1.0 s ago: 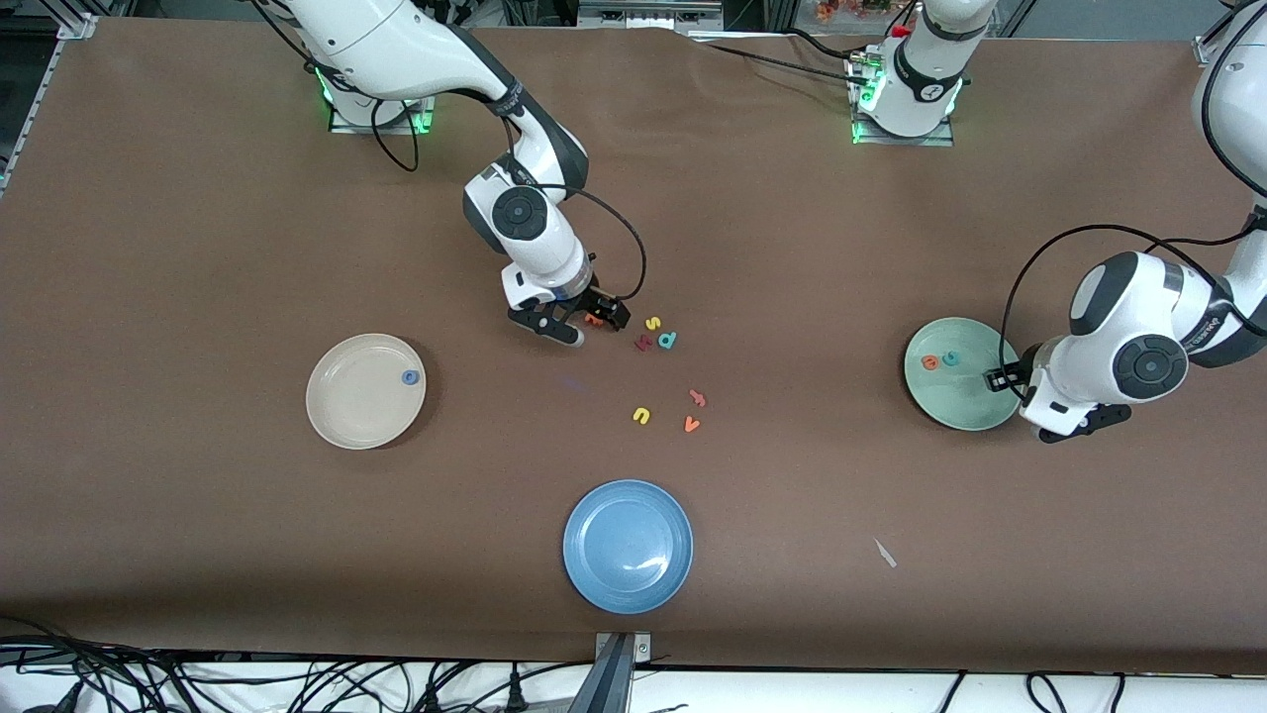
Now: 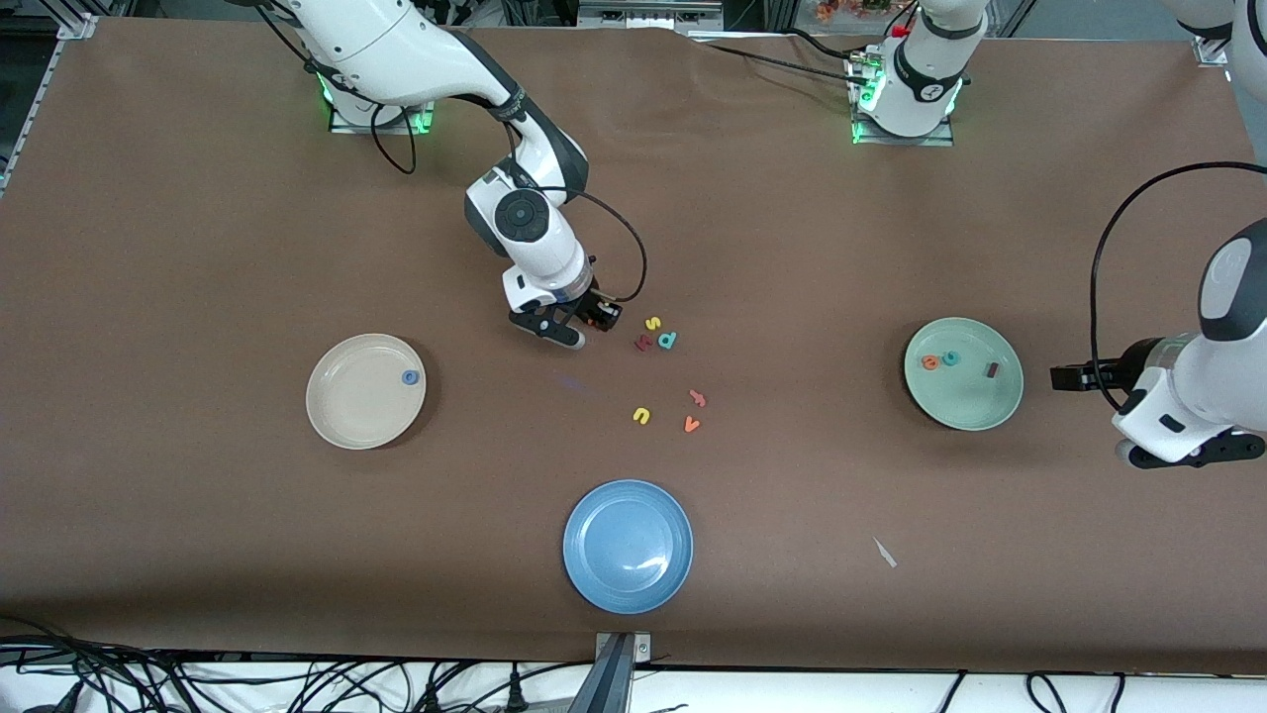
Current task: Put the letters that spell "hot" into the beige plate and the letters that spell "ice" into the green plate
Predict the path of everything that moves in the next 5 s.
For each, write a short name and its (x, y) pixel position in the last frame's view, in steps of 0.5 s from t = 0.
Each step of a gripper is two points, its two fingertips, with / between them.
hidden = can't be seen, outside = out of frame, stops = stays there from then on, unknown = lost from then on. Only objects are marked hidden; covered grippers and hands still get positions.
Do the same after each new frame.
orange letter t: (590, 319) hidden hidden hidden hidden (374, 372) stops
robot's left gripper: (1062, 372)/(1135, 363) (1069, 379)/(1140, 374) (1065, 395)/(1131, 390) (1054, 373)/(1125, 377) (1044, 373)/(1117, 380) (1061, 378)/(1139, 386) (1049, 372)/(1126, 382) (1038, 356)/(1114, 367) stops
robot's right gripper: (589, 320)/(605, 326) (564, 331)/(581, 338) (459, 341)/(480, 344) (343, 368)/(364, 367) (348, 365)/(390, 364) (450, 331)/(499, 339) (544, 293)/(591, 302) (558, 289)/(605, 296) (577, 301)/(624, 306) (576, 305)/(620, 309) (590, 310)/(616, 312)

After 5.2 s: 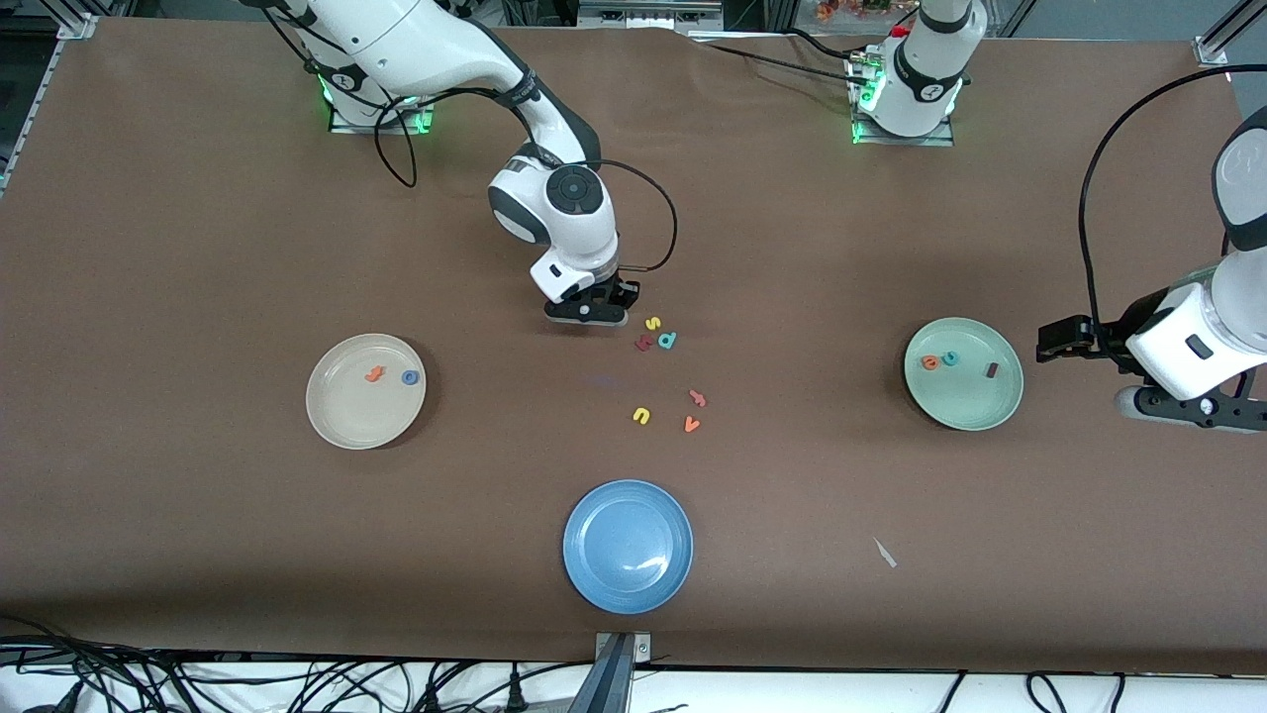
robot's left gripper: (1041, 354)/(1117, 364) (1037, 352)/(1112, 363) (1051, 322)/(1130, 333) (1049, 315)/(1128, 325) (1053, 308)/(1132, 319) (1043, 306)/(1122, 318) (1042, 305)/(1120, 318) (1030, 299)/(1110, 315) (1002, 280)/(1080, 300) (987, 265)/(1065, 289) (1006, 269)/(1085, 291)
robot's right gripper: (593, 310)/(614, 312) (556, 326)/(576, 328) (436, 342)/(458, 341) (352, 374)/(375, 372) (347, 375)/(390, 373) (315, 359)/(375, 359) (255, 326)/(323, 324) (192, 308)/(261, 307) (160, 275)/(234, 273) stops

